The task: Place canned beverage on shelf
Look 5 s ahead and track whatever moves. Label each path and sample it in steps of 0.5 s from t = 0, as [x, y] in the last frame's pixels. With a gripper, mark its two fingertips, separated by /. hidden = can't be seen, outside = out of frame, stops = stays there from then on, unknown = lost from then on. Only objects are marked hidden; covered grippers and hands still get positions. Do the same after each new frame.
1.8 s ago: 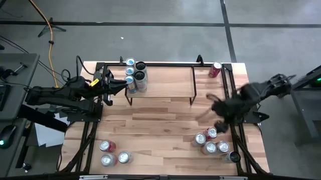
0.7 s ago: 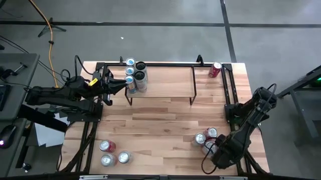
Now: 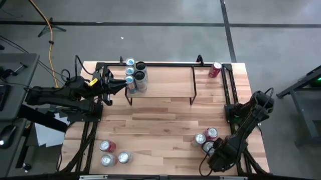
tall silver can with black lid: hidden hidden hidden [214, 174] [200, 146] [177, 98] [173, 90] [173, 91] [173, 91] [174, 91] [171, 84]
robot's left gripper: [126, 82]/[126, 83] [126, 82]/[126, 83] [126, 81]/[126, 82] [126, 81]/[126, 82] [125, 80]/[125, 81] [124, 79]/[124, 80] [137, 78]/[138, 82] [157, 78]/[159, 91] [167, 85]/[169, 97] [170, 89]/[171, 97] [166, 86]/[167, 92]
robot's right gripper: [230, 164]/[241, 153] [230, 162]/[239, 153] [230, 163]/[239, 154] [232, 172]/[236, 163] [195, 134]/[201, 128] [181, 94]/[186, 88] [183, 91]/[185, 83] [183, 92]/[185, 83] [182, 94]/[182, 86] [180, 93]/[181, 85] [184, 90]/[185, 78]

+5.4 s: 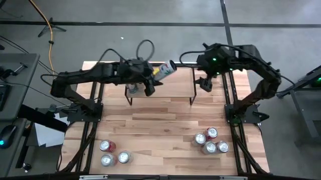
tall silver can with black lid: [164, 71] [159, 63] [161, 65] [164, 67] [171, 67] [172, 73] [166, 79] [164, 81] stops
robot's left gripper: [157, 72]/[160, 79] [159, 68]/[162, 74] [165, 71]/[168, 77] [165, 72]/[168, 78] [164, 71]/[168, 80] [131, 57]/[132, 67] [121, 53]/[120, 63] stops
robot's right gripper: [195, 82]/[198, 71] [179, 82]/[180, 75] [164, 71]/[167, 63] [159, 69]/[162, 61] [162, 68]/[164, 61] [169, 79]/[171, 72] [160, 80]/[162, 73] [159, 82]/[161, 73] [163, 83]/[166, 72] [172, 87]/[175, 80] [163, 91]/[163, 90]

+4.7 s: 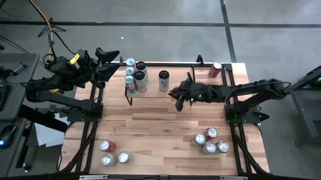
tall silver can with black lid: [164, 81] [164, 81] [165, 75] [164, 71] [163, 68] [159, 67] [157, 66] [157, 66] [157, 67] [155, 67] [150, 67]
robot's right gripper: [168, 93]/[168, 92] [163, 88]/[163, 88] [166, 81]/[166, 81] [169, 75]/[169, 75] [169, 69]/[169, 69] [165, 68]/[165, 68] [162, 69]/[162, 69] [164, 68]/[164, 68] [165, 66]/[165, 66] [162, 63]/[162, 63] [155, 65]/[155, 65]

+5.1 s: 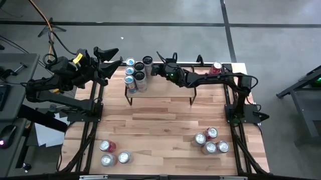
robot's left gripper: [119, 49]/[120, 59] [119, 49]/[120, 59] [119, 49]/[120, 59] [119, 49]/[120, 59] [119, 50]/[120, 59] [119, 50]/[120, 59] [119, 50]/[120, 59] [116, 52]/[118, 62] [123, 71]/[122, 81] [127, 80]/[126, 90] [126, 79]/[126, 89]
robot's right gripper: [154, 64]/[154, 64] [156, 67]/[156, 67] [155, 67]/[155, 67] [152, 66]/[152, 66] [153, 62]/[153, 62] [152, 63]/[152, 63] [151, 63]/[151, 63] [155, 60]/[155, 60] [175, 66]/[175, 66] [174, 79]/[174, 79] [177, 80]/[178, 79]

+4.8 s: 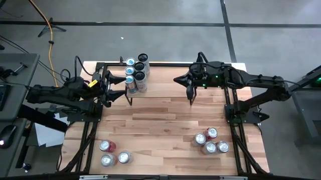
red soda can: [215, 70] [215, 70] [215, 70] [215, 70] [215, 70] [212, 71] [208, 74] [208, 77] stops
robot's left gripper: [126, 79]/[126, 90] [125, 75]/[126, 84] [115, 58]/[119, 64] stops
robot's right gripper: [174, 79]/[174, 79] [187, 79]/[191, 73] [207, 59]/[216, 59] [216, 56]/[225, 59] [214, 62]/[222, 65] [214, 67]/[223, 69] [205, 69]/[213, 70] [205, 73]/[213, 73] [205, 72]/[213, 72] [209, 66]/[219, 66] [206, 68]/[217, 67]

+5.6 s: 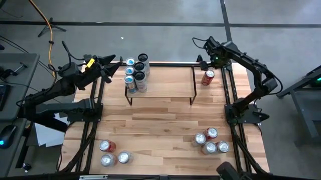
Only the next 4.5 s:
red soda can: [208, 78] [208, 78] [208, 78] [209, 70] [210, 61] [185, 68] [176, 83] stops
robot's right gripper: [206, 70]/[217, 69] [203, 76]/[214, 76] [202, 77]/[213, 77] [202, 76]/[213, 76] [211, 69]/[221, 67] [184, 67]/[190, 61] [174, 88]/[178, 80] [172, 89]/[177, 80] [174, 88]/[178, 78] [175, 88]/[179, 79]

